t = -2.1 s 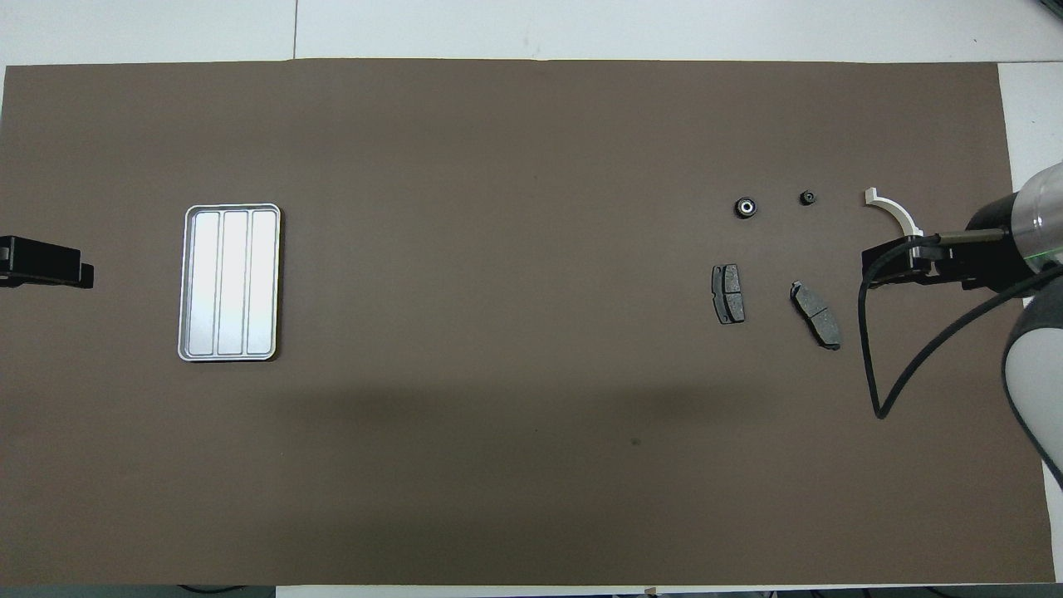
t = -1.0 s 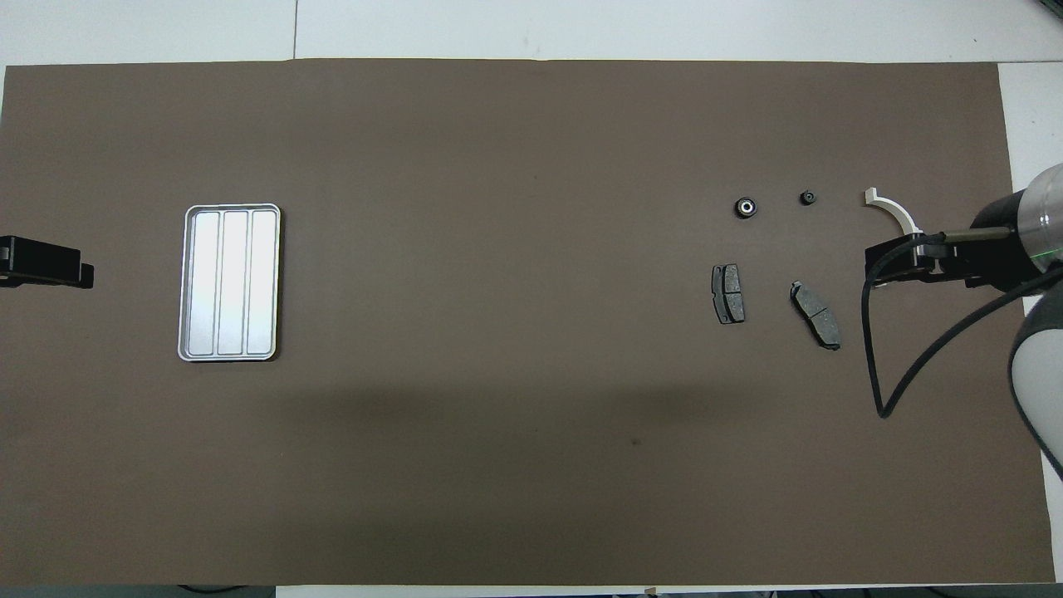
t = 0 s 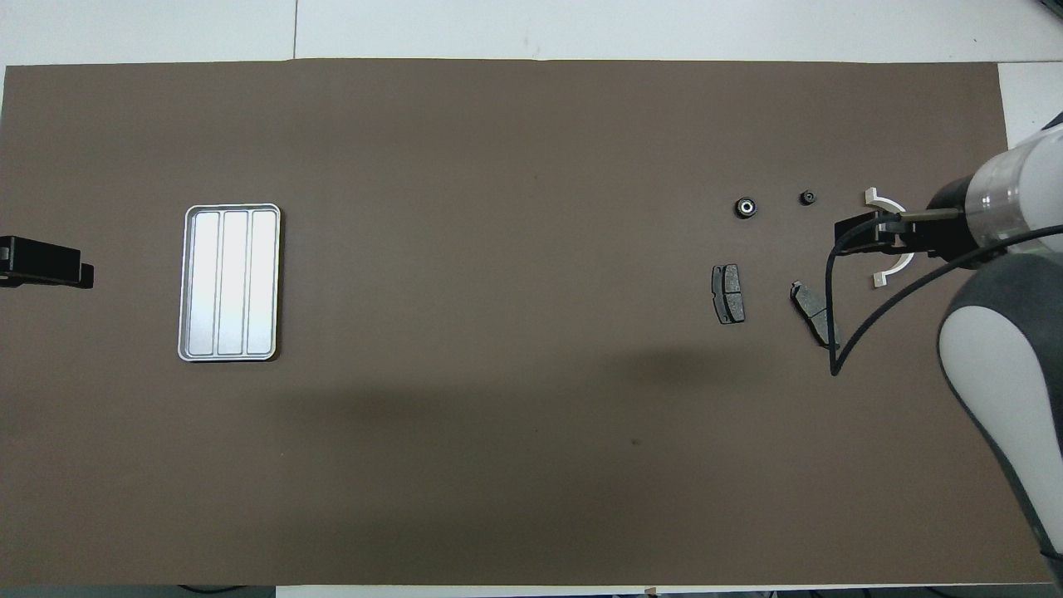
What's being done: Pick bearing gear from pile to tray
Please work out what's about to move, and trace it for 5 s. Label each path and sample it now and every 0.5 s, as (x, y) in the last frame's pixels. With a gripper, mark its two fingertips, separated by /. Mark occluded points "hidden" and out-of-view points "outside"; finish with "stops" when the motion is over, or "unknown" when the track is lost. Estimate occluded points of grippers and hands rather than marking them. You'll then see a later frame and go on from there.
robot's right gripper: (876, 230)/(802, 223) (787, 224)/(728, 210) (770, 221)/(715, 204) (768, 218)/(715, 200) (757, 211)/(726, 200) (752, 209)/(732, 201) (760, 206)/(739, 199) (740, 211)/(715, 206) (597, 285)/(573, 271) (517, 330)/(497, 315) (509, 330)/(492, 317)

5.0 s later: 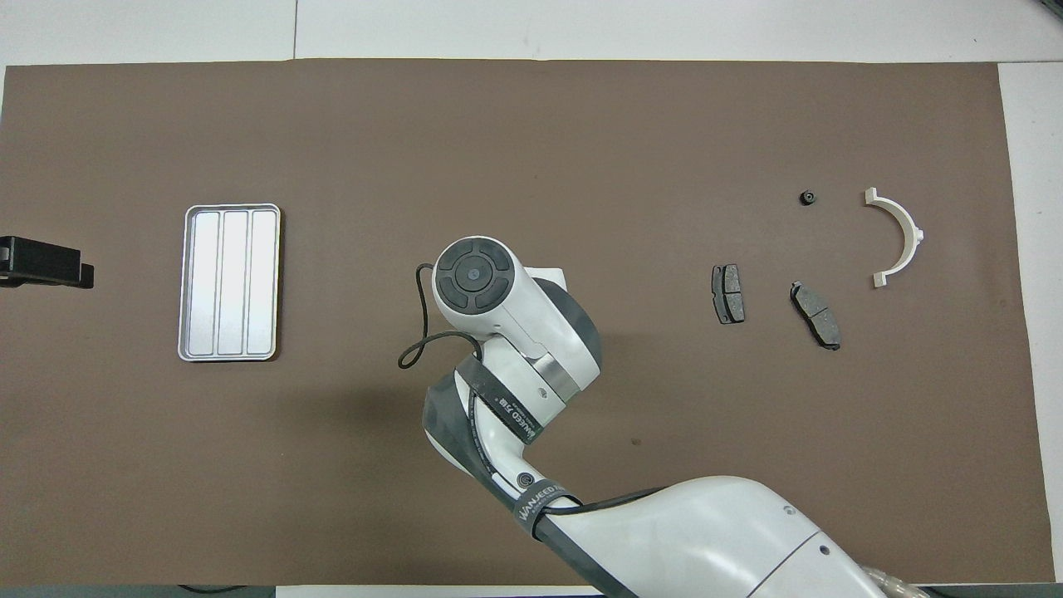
robot's left gripper: (82, 274)/outside (82, 274)/outside (82, 274)/outside (82, 274)/outside (82, 274)/outside (82, 274)/outside (82, 274)/outside (123, 280)/(27, 283) (368, 327)/(286, 333) (471, 326)/(403, 332) (503, 315)/(442, 322)
robot's right gripper: (509, 330)/(492, 317) (510, 327)/(493, 314) (518, 330)/(493, 309) (641, 258)/(586, 223) (795, 212)/(736, 184) (824, 207)/(769, 184) (832, 199)/(778, 179) (826, 197)/(779, 179) (808, 193)/(791, 186) (806, 192)/(793, 187) (817, 200)/(802, 196)

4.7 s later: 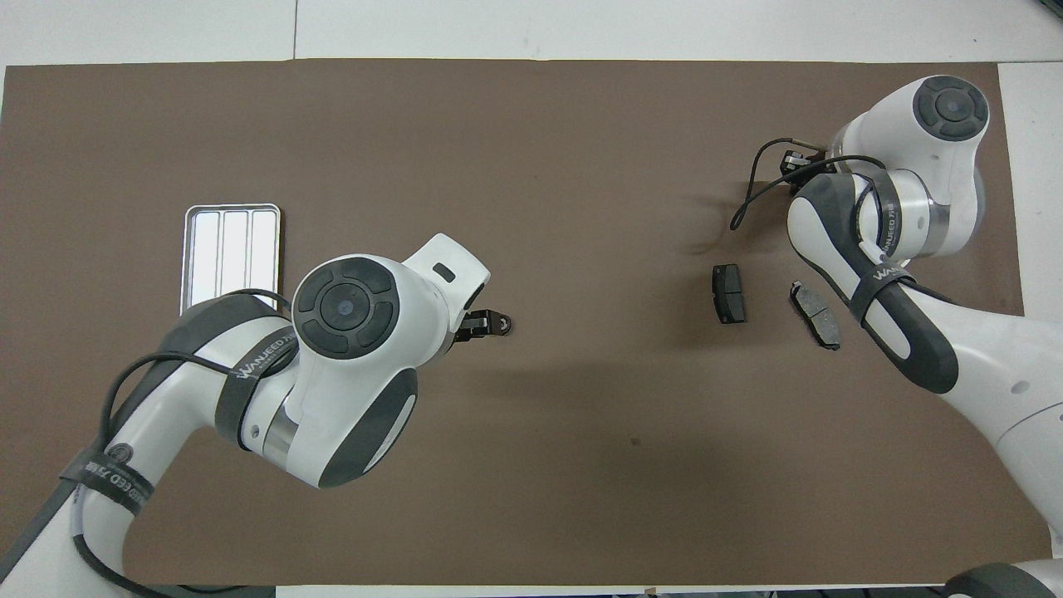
larger black bearing gear: (500, 324) hidden hidden hidden hidden hidden (387, 243) (282, 238) (185, 254) (199, 291) (224, 314)
robot's left gripper: (482, 324)/(415, 331) (511, 309)/(451, 316) (516, 307)/(457, 314) (523, 316)/(466, 322) (520, 322)/(472, 327) (507, 323)/(487, 326) (458, 278)/(436, 280) (254, 241)/(226, 239) (157, 264)/(132, 261) (204, 301)/(182, 298) (220, 311)/(198, 308)
robot's right gripper: (807, 194)/(793, 189) (826, 197)/(811, 193) (870, 201)/(853, 198) (882, 209)/(863, 206) (877, 210)/(858, 208) (877, 210)/(857, 208) (873, 210)/(853, 208) (780, 224)/(761, 219) (614, 274)/(598, 265) (525, 312)/(511, 303) (508, 323)/(496, 314)

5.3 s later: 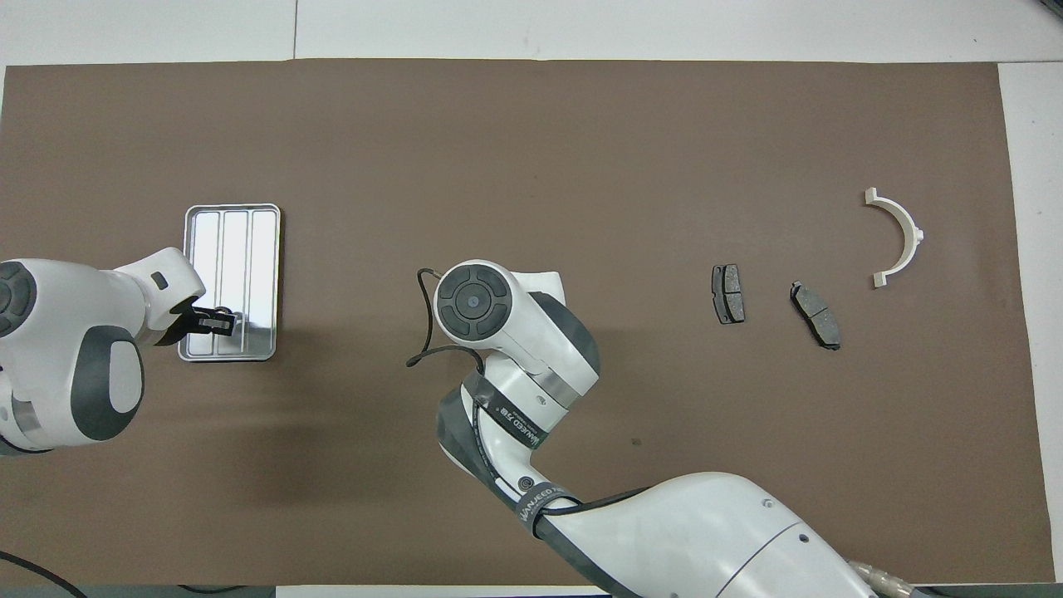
smaller black bearing gear: hidden hidden hidden (500, 317) (500, 317) hidden hidden hidden hidden (261, 236) (194, 239)
robot's left gripper: (226, 318)/(204, 315) (234, 322)/(213, 319) (244, 321)/(214, 316) (278, 281)/(220, 278) (449, 309)/(390, 318) (518, 329)/(464, 339) (521, 317)/(470, 325) (508, 314)/(473, 320) (493, 308)/(479, 311) (332, 253)/(314, 253) (171, 245)/(154, 243)
robot's right gripper: (507, 318)/(495, 310) (507, 316)/(496, 308) (532, 310)/(492, 278) (633, 245)/(575, 210) (796, 194)/(721, 187) (883, 176)/(806, 182) (888, 177)/(811, 183) (888, 180)/(811, 186) (894, 209)/(815, 214) (958, 245)/(866, 251) (971, 262)/(878, 267)

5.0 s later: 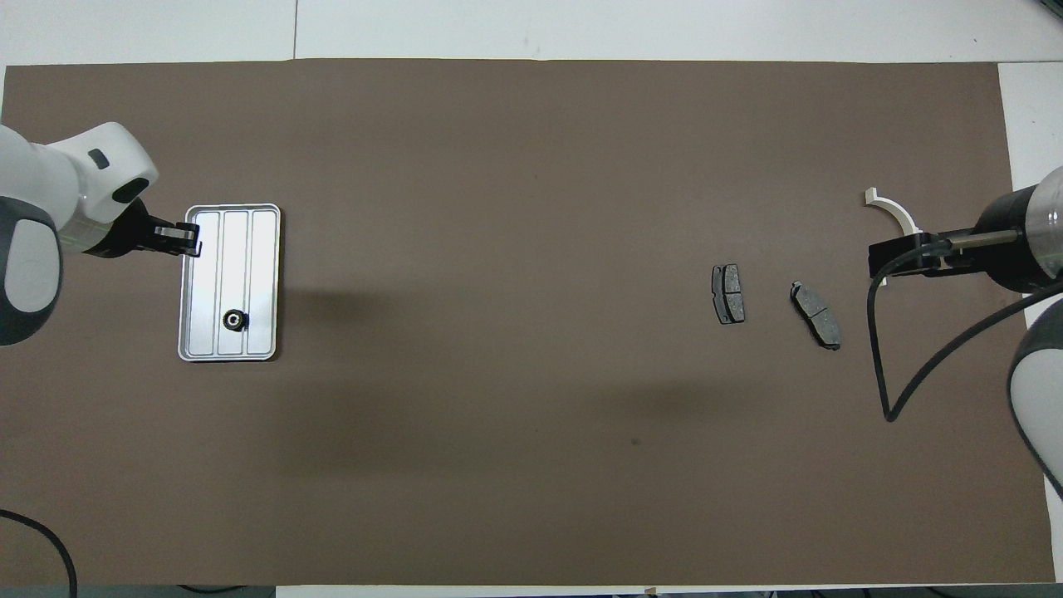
smaller black bearing gear: (193, 239) (205, 242) (230, 251) (237, 259) stops
robot's left gripper: (171, 245)/(154, 243) (199, 244)/(184, 243) (230, 252)/(216, 250) (237, 261)/(223, 259) (243, 261)/(217, 258) (226, 235)/(164, 231) (152, 218)/(74, 223) (99, 218)/(12, 238) (110, 262)/(13, 277) (116, 276)/(16, 288) (136, 279)/(35, 288)
robot's right gripper: (971, 262)/(878, 267) (970, 265)/(878, 270) (956, 266)/(867, 271) (954, 266)/(864, 271) (952, 266)/(863, 271) (945, 267)/(858, 271) (946, 267)/(859, 270) (956, 266)/(868, 268) stops

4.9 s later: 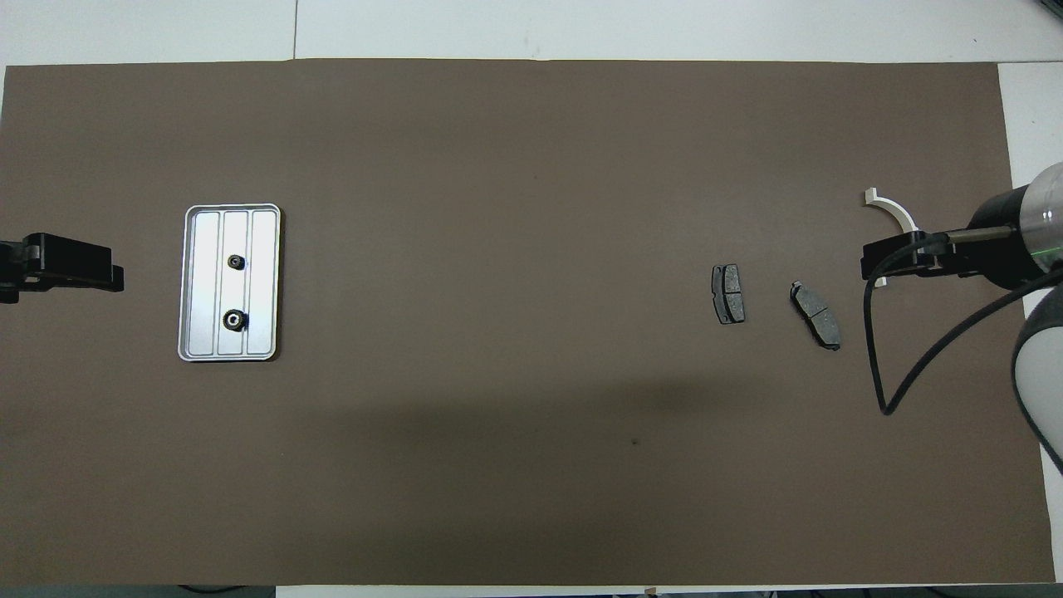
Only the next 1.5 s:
robot's left gripper: (130, 278)/(30, 288) (155, 282)/(58, 290) (166, 291)/(70, 298) (163, 292)/(67, 300)

